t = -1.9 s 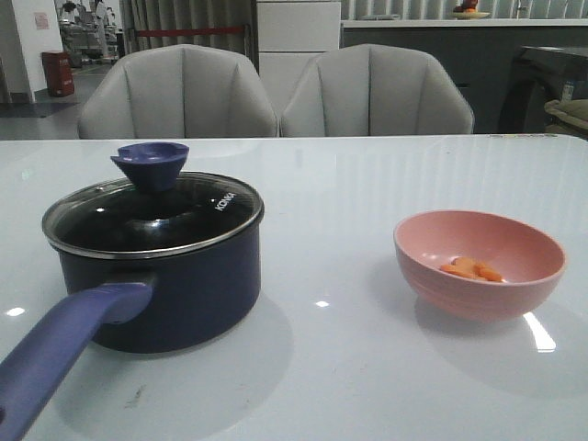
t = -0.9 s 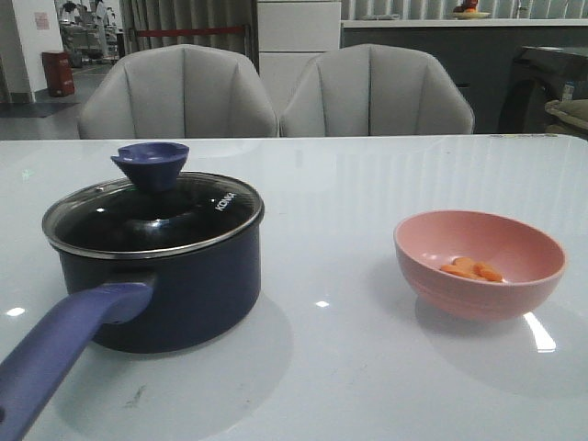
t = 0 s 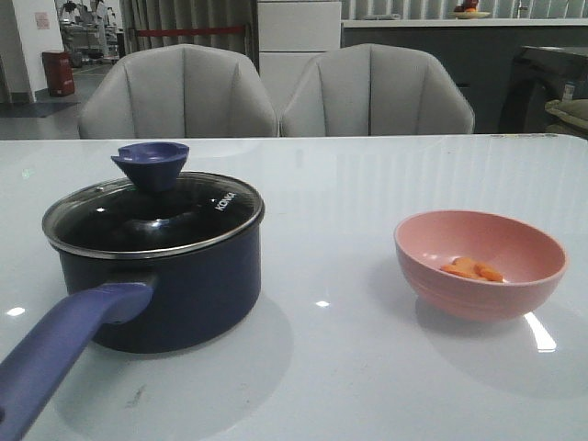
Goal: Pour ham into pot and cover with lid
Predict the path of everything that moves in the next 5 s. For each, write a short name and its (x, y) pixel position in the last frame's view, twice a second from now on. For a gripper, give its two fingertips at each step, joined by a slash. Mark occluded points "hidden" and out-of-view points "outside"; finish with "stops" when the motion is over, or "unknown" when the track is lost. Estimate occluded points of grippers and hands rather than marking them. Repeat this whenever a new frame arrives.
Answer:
left gripper: outside outside outside outside outside (19, 65)/(107, 72) (78, 130)/(173, 130) (103, 168)/(204, 163) (112, 183)/(202, 180) (116, 184)/(200, 179) (126, 176)/(207, 171)

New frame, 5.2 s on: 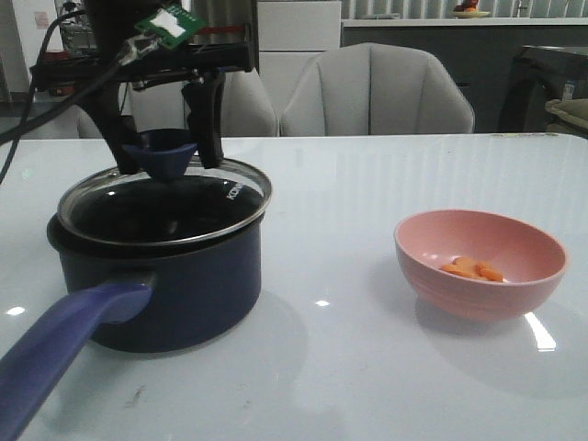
glass lid with blue knob: (164, 194) (141, 159) hidden hidden (4, 280) stops
left gripper: (130, 172)/(211, 166) (107, 139)/(186, 130) outside outside outside outside outside outside outside outside outside

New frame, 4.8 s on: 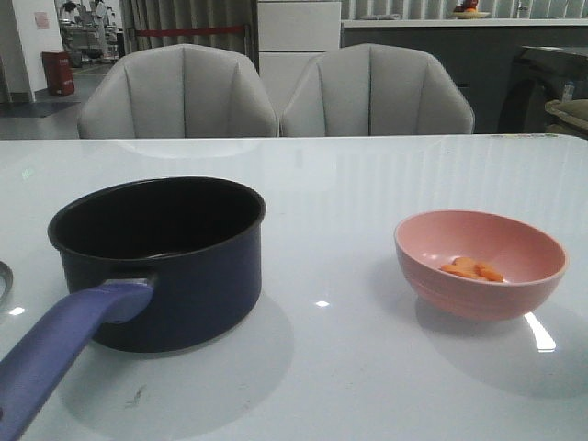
pink bowl: (481, 264) (481, 264) (481, 264) (474, 261) (419, 191) (285, 85) (179, 55) (143, 38) (141, 15) (146, 6) (136, 10)
orange ham slices: (472, 272) (472, 272) (472, 272) (466, 270) (415, 204) (285, 117) (186, 101) (153, 93) (164, 172) (185, 250) hidden
right gripper: outside outside (512, 251)/(570, 255) (510, 263)/(549, 266) (456, 197)/(482, 202) (325, 79)/(347, 87) (211, 53)/(233, 58) (166, 54)/(189, 58) (162, 32)/(184, 36) (168, 17)/(190, 20) outside

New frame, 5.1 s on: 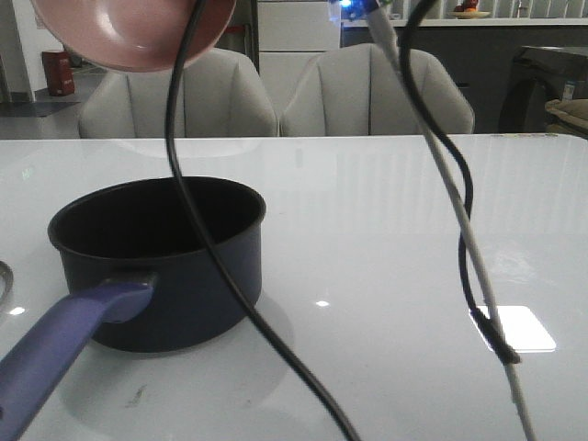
pink bowl: (134, 11) (293, 11) (286, 61) (320, 95) (412, 113) (502, 221) (495, 249) (496, 262) stops
right gripper: outside outside (345, 59)/(370, 70) (372, 99)/(398, 107) (448, 137)/(476, 149) (545, 236)/(574, 245) (532, 252)/(561, 256) (536, 240)/(582, 242) (495, 91)/(549, 91) outside outside

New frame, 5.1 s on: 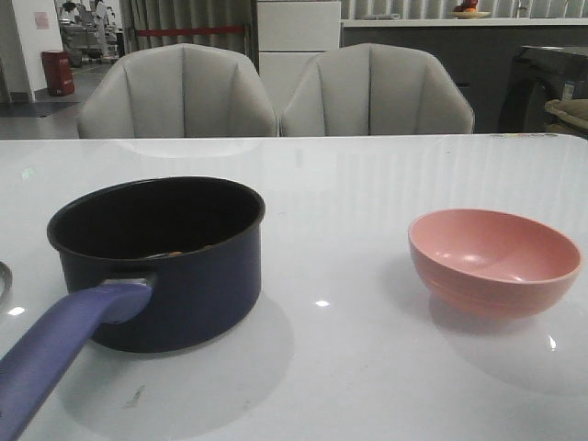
glass lid with blue knob: (4, 280) (4, 280) (4, 280) (4, 280) (4, 280) (4, 280) (4, 279) (6, 250) (8, 192) (37, 157) (91, 151)
left gripper: outside outside outside outside outside outside outside outside outside (9, 124)/(88, 119) (49, 125)/(126, 125)

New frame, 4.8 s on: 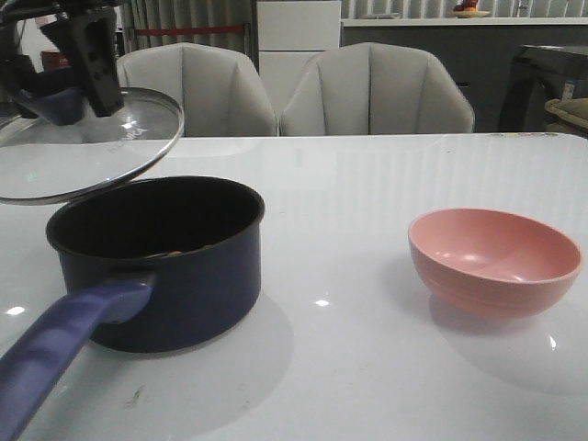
glass lid with blue knob: (75, 141) (112, 165) (139, 187) (147, 200) (149, 205) stops
left gripper: (30, 116)/(109, 112) (74, 136)/(148, 141) (107, 156)/(177, 165) (119, 169)/(188, 178) (122, 146)/(195, 156) (62, 75)/(143, 87) outside outside outside outside outside

